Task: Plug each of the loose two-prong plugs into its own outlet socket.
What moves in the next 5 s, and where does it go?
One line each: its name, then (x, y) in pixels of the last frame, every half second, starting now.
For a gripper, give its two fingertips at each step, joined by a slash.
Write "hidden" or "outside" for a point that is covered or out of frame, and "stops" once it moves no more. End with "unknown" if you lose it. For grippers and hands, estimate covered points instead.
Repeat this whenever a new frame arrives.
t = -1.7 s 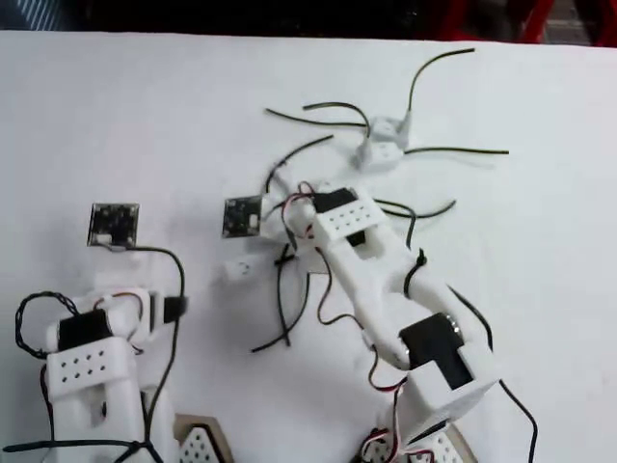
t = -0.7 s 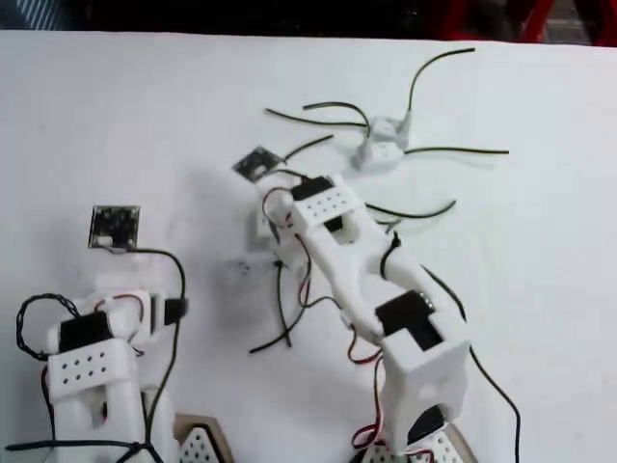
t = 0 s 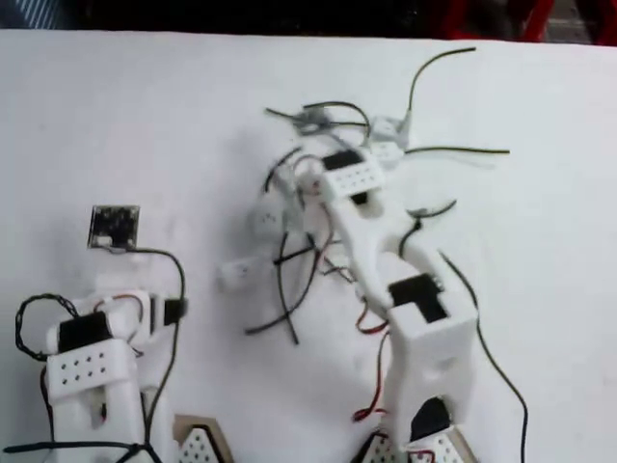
white two-prong plug with black wire: (322, 231) (356, 233) (391, 235) (425, 236) (419, 241) (413, 245) (409, 249) (407, 251) (406, 257) (407, 270) (410, 286)
right gripper: (313, 237)/(330, 229) (349, 236)/(365, 232) (384, 235)/(400, 235) (419, 234)/(435, 238) (413, 241)/(429, 239) (406, 247)/(422, 240) (401, 253)/(417, 241) (399, 254)/(417, 243) (398, 259)/(419, 251) (398, 267)/(421, 262) (398, 276)/(423, 274)

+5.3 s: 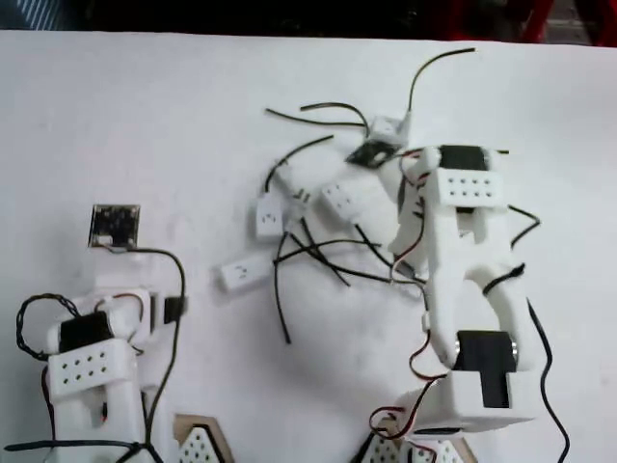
white two-prong plug with black wire: (412, 287) (398, 284) (411, 287) (411, 287) (410, 287) (413, 305) (426, 285) (438, 353) (428, 364) (423, 349) (418, 334)
right gripper: (401, 270)/(427, 272) (389, 282)/(414, 279) (403, 266)/(427, 268) (405, 290)/(422, 276) (405, 299)/(419, 280) (404, 309)/(422, 297) (417, 289)/(436, 279) (437, 291)/(456, 274) (432, 274)/(453, 255) (423, 298)/(443, 279) (415, 321)/(434, 303)

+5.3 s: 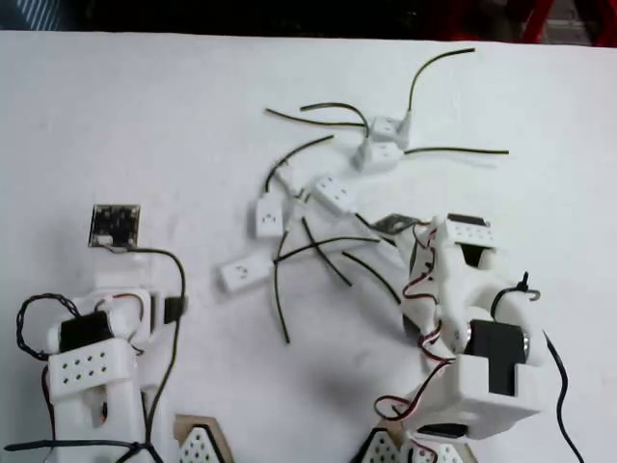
white two-prong plug with black wire: (415, 325) (406, 291) (398, 258) (400, 261) (401, 263) (401, 264) (402, 264) (400, 269) (397, 274) stops
right gripper: (410, 336)/(428, 317) (400, 299)/(417, 285) (390, 263)/(407, 252) (392, 266)/(408, 255) (392, 269)/(409, 258) (396, 274)/(410, 258) (400, 280)/(412, 259) (398, 282)/(410, 263) (395, 284)/(407, 267) stops

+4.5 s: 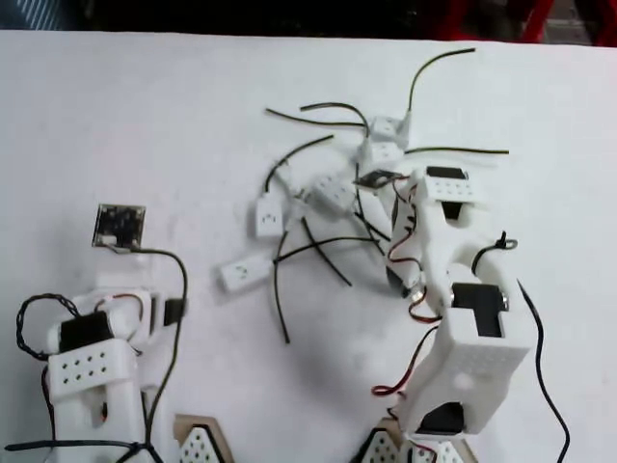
white two-prong plug with black wire: (397, 276) (395, 275) (393, 272) (401, 266) (372, 264) (315, 261) (279, 275) (271, 277) (300, 254) (345, 233) (355, 228)
left gripper: (186, 307)/(180, 313) (186, 307)/(180, 313) (186, 307)/(180, 313) (186, 307)/(180, 313) (181, 291)/(176, 297) (196, 247)/(190, 258) (241, 233)/(234, 246) (270, 248)/(263, 260) (260, 266)/(253, 276) (239, 277)/(231, 284) (250, 274)/(241, 281)
right gripper: (394, 286)/(407, 269) (391, 285)/(405, 268) (389, 282)/(402, 265) (395, 275)/(410, 261) (364, 271)/(381, 261) (304, 272)/(323, 260) (266, 282)/(285, 269) (257, 283)/(278, 272) (286, 259)/(306, 251) (331, 227)/(350, 227) (341, 219)/(361, 222)

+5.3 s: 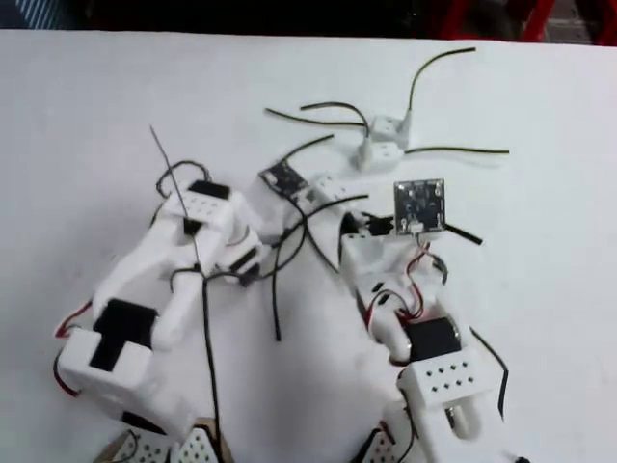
white two-prong plug with black wire: (362, 225) (366, 224) (370, 223) (370, 223) (344, 236) (293, 247) (254, 249) stops
white outlet socket with black wire: (248, 261) (255, 261) (267, 265) (260, 268) stops
white two-prong plug with black wire: (292, 212) (291, 219) (298, 231) (321, 220) (313, 218) stops
left gripper: (257, 272)/(247, 280) (267, 276)/(257, 282) (280, 284)/(271, 289) (263, 278)/(254, 284) (239, 252)/(232, 259) (199, 262)/(193, 270) (171, 292)/(166, 300) (174, 297)/(168, 305) stops
right gripper: (348, 214)/(368, 219) (351, 213)/(371, 218) (356, 212)/(376, 216) (356, 212)/(376, 216) (330, 229)/(350, 230) (281, 250)/(300, 244) (243, 257)/(261, 247) (235, 257)/(253, 247) (235, 257)/(253, 247) (240, 257)/(258, 246) (243, 259)/(260, 247)

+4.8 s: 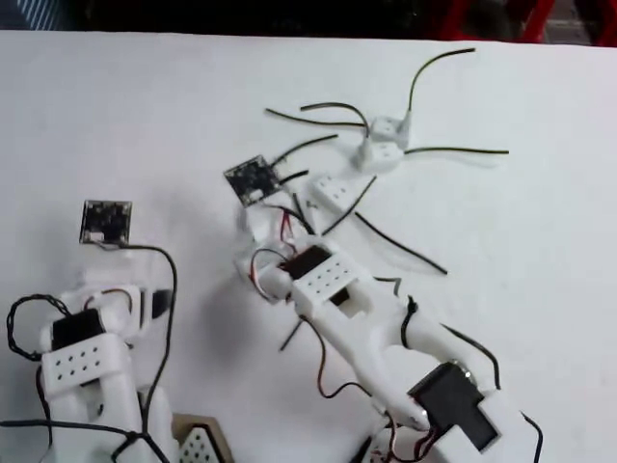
white two-prong plug with black wire: (252, 248) (250, 253) (250, 256) (260, 235) (277, 197) (317, 179) (372, 173) (417, 168) stops
white outlet socket with black wire: (258, 264) (258, 266) (259, 268) hidden hidden hidden hidden (433, 179) (438, 177) stops
white two-prong plug with black wire: (313, 218) (313, 218) (313, 218) hidden hidden hidden hidden (325, 207) stops
right gripper: (243, 257)/(260, 245) (242, 261)/(259, 249) (243, 265)/(259, 253) (250, 241)/(269, 230) (262, 200)/(286, 190) (302, 180)/(326, 173) (362, 175)/(382, 170) (409, 169)/(429, 167) (376, 170)/(402, 168) (319, 187)/(343, 182) (308, 201)/(332, 197)

